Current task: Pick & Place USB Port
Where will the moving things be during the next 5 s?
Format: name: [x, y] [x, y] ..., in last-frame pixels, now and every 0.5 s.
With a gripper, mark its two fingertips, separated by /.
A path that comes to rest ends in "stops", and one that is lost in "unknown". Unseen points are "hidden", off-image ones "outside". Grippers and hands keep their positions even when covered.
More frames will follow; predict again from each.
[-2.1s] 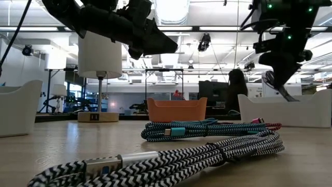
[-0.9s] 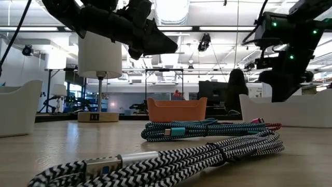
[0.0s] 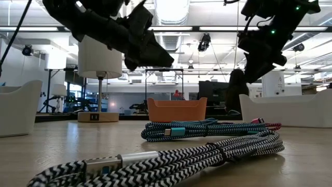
teal braided cable: [195, 123] [195, 123] [193, 115] [191, 107] [183, 94] [176, 88] [168, 99] [168, 103] [166, 106] hidden hidden
red braided cable: [250, 126] [250, 126] [259, 126] [268, 127] [271, 127] stops
robot's left gripper: [168, 64]/[170, 61] [183, 97]/[188, 94] [186, 128]/[192, 128] [184, 121]/[185, 122] [176, 92]/[176, 92] [172, 83]/[172, 83] [164, 97]/[164, 97] [165, 97]/[165, 98] [167, 94]/[169, 96] [172, 86]/[174, 87] [163, 65]/[165, 65]
robot's right gripper: [244, 83]/[249, 83] [242, 82]/[247, 83] [245, 85]/[249, 86] [245, 86]/[249, 86] [245, 85]/[248, 86] [244, 85]/[247, 85] [244, 85]/[247, 86] [245, 89]/[248, 90] [245, 90]/[248, 90] [234, 78]/[236, 81] [237, 95]/[235, 98]

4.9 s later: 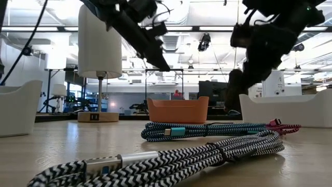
teal braided cable: [204, 131] [204, 131] [204, 130] [202, 125] [187, 93] [180, 82] [181, 89] [179, 101] [180, 105] hidden hidden
robot's left gripper: [166, 68]/[167, 69] [159, 64]/[160, 65] [155, 69]/[156, 69] [153, 71]/[153, 71] [151, 70]/[152, 71] [149, 56]/[150, 56] [149, 53]/[150, 53] [148, 55]/[148, 55] [145, 62]/[145, 61] stops
robot's right gripper: [237, 90]/[236, 93] [237, 99]/[229, 105] [235, 138]/[224, 137] [225, 126]/[224, 126] [200, 91]/[199, 91] [187, 81]/[187, 81] [187, 88]/[187, 88] [188, 105]/[188, 104] [189, 109]/[190, 109] [184, 114]/[185, 113] [181, 85]/[183, 85]

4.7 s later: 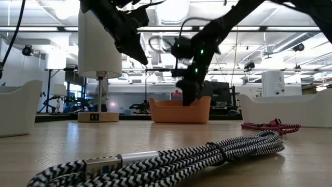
red braided cable: [271, 127] [271, 127] [271, 127] [271, 127] [271, 127] [273, 127] [274, 127] [230, 62] [217, 53] [209, 52] [187, 47]
robot's left gripper: [145, 62]/[145, 61] [145, 61]/[146, 61] [146, 59]/[146, 58] [146, 59]/[146, 58] [145, 60]/[146, 60] [146, 60]/[146, 60] [146, 60]/[146, 59] [149, 57]/[149, 56] [150, 33]/[150, 32] [143, 31]/[143, 29] [162, 45]/[162, 43]
robot's right gripper: [183, 108]/[185, 107] [183, 70]/[185, 71] [215, 69]/[216, 72] [240, 92]/[244, 95] [251, 117]/[255, 118] [251, 132]/[256, 131] [248, 127]/[248, 127] [216, 57]/[216, 57] [209, 44]/[209, 44] [205, 42]/[205, 42] [177, 36]/[177, 36]

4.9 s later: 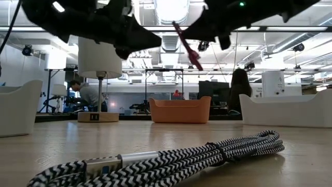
red braided cable: [188, 47] [184, 46] [179, 44] [178, 43] [177, 47] [173, 56] [126, 46] [54, 31] [0, 28] [0, 71] [0, 90]
robot's left gripper: [158, 41]/[159, 40] [164, 50]/[165, 49] [167, 45]/[170, 38] [174, 46]/[178, 39] [181, 46]/[183, 44] [179, 55]/[179, 55] [133, 53]/[133, 52] [62, 39]/[62, 38] outside outside outside
robot's right gripper: [182, 37]/[182, 37] [172, 37]/[172, 37] [173, 33]/[173, 33] [172, 32]/[172, 32] [172, 33]/[172, 33] [173, 39]/[176, 42] stops

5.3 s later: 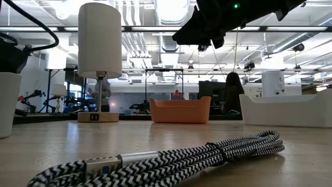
black-and-white braided cable: [163, 164] [163, 164] [163, 164] [163, 164] [166, 162] [176, 150] [187, 139] [209, 94] [245, 69] [284, 81] [290, 85]
robot's left gripper: outside outside outside [73, 9]/[72, 7] [73, 12]/[72, 11] [70, 20]/[69, 19] [68, 26]/[67, 25] [70, 28]/[68, 26] [70, 27]/[69, 25] [71, 25]/[70, 24] [72, 24]/[71, 22]
robot's right gripper: [173, 39]/[177, 43] [173, 39]/[177, 43] [186, 25]/[180, 34] [248, 61]/[226, 74] [260, 101]/[228, 112] [246, 167]/[219, 162] [235, 147]/[232, 147] [229, 80]/[228, 80] [254, 70]/[254, 70] [289, 82]/[289, 82] [303, 89]/[303, 88]

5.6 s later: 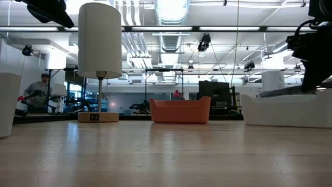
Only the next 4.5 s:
robot's left gripper: [72, 24]/[71, 22] [72, 24]/[71, 22] [72, 24]/[71, 22] [72, 24]/[71, 22] [81, 21]/[81, 20] [91, 20]/[91, 20] [98, 24]/[98, 24] [101, 28]/[101, 28] stops
robot's right gripper: [305, 92]/[305, 91] [298, 91]/[299, 91] [297, 93]/[300, 92] [287, 77]/[291, 78] [277, 56]/[283, 63] outside outside outside outside outside

